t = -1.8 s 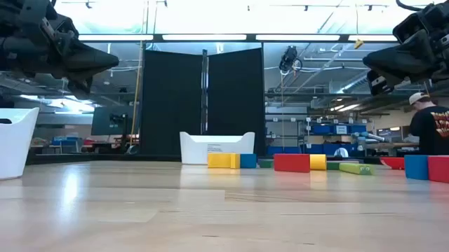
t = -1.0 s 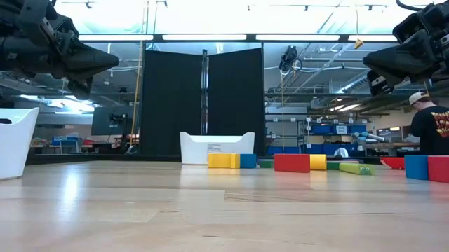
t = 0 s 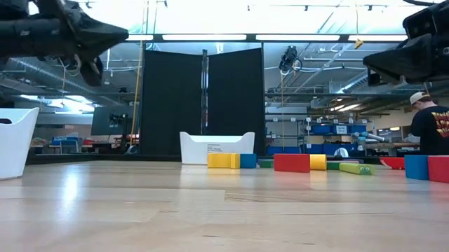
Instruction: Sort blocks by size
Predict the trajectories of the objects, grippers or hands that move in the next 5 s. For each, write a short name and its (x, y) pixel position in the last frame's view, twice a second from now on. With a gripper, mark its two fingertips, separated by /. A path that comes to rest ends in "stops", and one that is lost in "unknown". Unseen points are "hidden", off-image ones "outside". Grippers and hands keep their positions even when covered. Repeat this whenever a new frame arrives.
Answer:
yellow notched block: (224, 160) (224, 160) (224, 160) (224, 160) (224, 160) (224, 160) (224, 160) (223, 160) (226, 160) (159, 56) hidden
robot's left gripper: (131, 37)/(130, 34) (193, 75)/(194, 73) (208, 146)/(221, 147) (207, 146)/(224, 147) (204, 146)/(222, 147) (199, 155)/(215, 157) (205, 156)/(222, 155) (210, 165)/(222, 165) (218, 164)/(220, 164) (179, 84)/(179, 82) outside
robot's right gripper: (367, 61)/(363, 63) outside outside outside outside (352, 8)/(349, 12) (352, 7)/(350, 10) (353, 6)/(350, 9) (353, 6)/(350, 10) (348, 17)/(345, 20) (326, 30)/(324, 33)

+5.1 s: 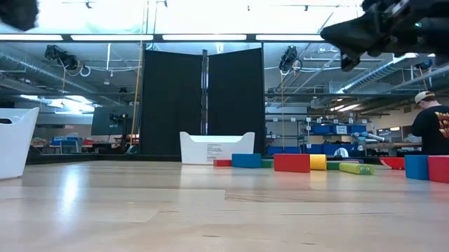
short blue cylinder: (417, 167) (417, 167) (417, 167) (417, 167) (393, 161) (333, 144) (273, 127) (237, 117) hidden hidden hidden
robot's left gripper: outside outside (1, 63)/outside (118, 28)/outside (124, 28)/(117, 1) (131, 23)/outside (152, 21)/(164, 5) (163, 39)/(177, 26) (243, 103)/(251, 102) (289, 137)/(292, 147) (290, 158)/(292, 166)
robot's right gripper: (319, 36)/(317, 39) (364, 55)/(349, 68) (427, 124)/(404, 131) (433, 168)/(409, 163) (429, 181)/(410, 176) (364, 127)/(356, 128) (234, 83)/(237, 85) (231, 97)/(240, 102) (278, 35)/(278, 44) (296, 32)/(292, 46) (296, 25)/(290, 40)

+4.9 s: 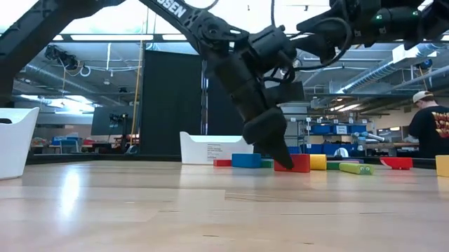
large red rectangular block: (292, 162) (288, 162) (276, 87) hidden hidden hidden hidden hidden hidden hidden hidden
small yellow block: (445, 166) (445, 166) (445, 166) (445, 166) (445, 166) (445, 166) (445, 166) (445, 166) (445, 166) (415, 152) (370, 132)
robot's left gripper: (290, 158)/(293, 167) (283, 166)/(284, 167) (269, 89)/(271, 89) (20, 23)/(8, 11) outside (122, 33)/(126, 14) (172, 40)/(187, 29) (170, 66)/(184, 59) (167, 75)/(182, 70) (167, 76)/(181, 70) (174, 76)/(190, 70)
robot's right gripper: (296, 27)/(290, 42) (295, 13)/(290, 30) outside (303, 5)/(294, 23) (318, 75)/(317, 87) (384, 111)/(385, 126) (428, 136)/(434, 141) (447, 138)/(436, 142) outside/(448, 161) outside (279, 95)/(283, 96)

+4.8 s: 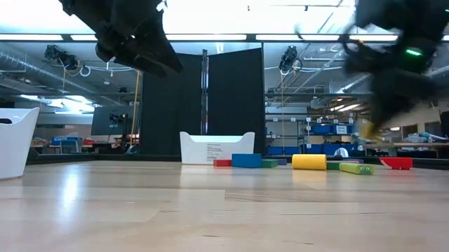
large blue rectangular block: (246, 160) (246, 160) (246, 160) (246, 160) (246, 160) (241, 160) (234, 160) (229, 160) (229, 160) (226, 160) (220, 160)
robot's left gripper: (168, 75)/(183, 70) (181, 74)/(198, 67) (188, 74)/(205, 65) (225, 88)/(230, 89) (247, 130)/(240, 140) (256, 143)/(248, 151) (253, 160)/(246, 168) (247, 156)/(240, 162) (235, 145)/(222, 150) (235, 158)/(220, 164) (228, 162)/(216, 167)
robot's right gripper: (356, 132)/(355, 130) (235, 94)/(240, 95) (228, 94)/(238, 97) (267, 58)/(269, 64) (291, 51)/(289, 63) (296, 44)/(291, 56) (296, 41)/(291, 54) stops

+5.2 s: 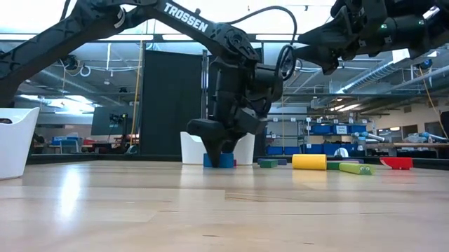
large blue rectangular block: (218, 160) (217, 160) (211, 108) hidden hidden hidden hidden hidden hidden hidden hidden
long yellow cylinder: (309, 162) (309, 162) (309, 162) (309, 162) (309, 162) (309, 162) (309, 162) (309, 162) (267, 132) (224, 101) (182, 71)
robot's left gripper: (224, 162)/(213, 167) (224, 166)/(218, 168) (217, 114)/(210, 111) (104, 47)/(87, 38) outside (23, 99)/outside (126, 10)/outside (129, 8)/outside (130, 6)/outside outside outside
robot's right gripper: (297, 40)/(292, 53) (298, 33)/(292, 47) outside/(308, 3) outside (306, 9)/(296, 24) (308, 116)/(310, 118) (308, 158)/(310, 151) (308, 170)/(309, 164) (297, 153)/(297, 149) (260, 82)/(260, 85) (175, 66)/(178, 73)

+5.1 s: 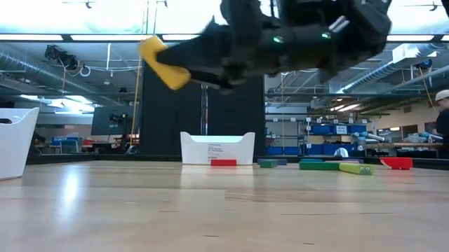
long yellow cylinder: (164, 62) (75, 12) hidden hidden hidden hidden hidden hidden hidden hidden hidden
robot's left gripper: outside outside outside outside outside (203, 52)/(219, 39) (252, 127)/(275, 119) (263, 148)/(287, 147) (260, 151)/(283, 151) (264, 162)/(287, 161) (267, 167)/(282, 167)
robot's right gripper: (158, 56)/(162, 65) outside/(78, 14) outside outside (134, 51)/(142, 60) (281, 45)/(286, 51) (309, 37)/(313, 43) (309, 35)/(313, 41) stops

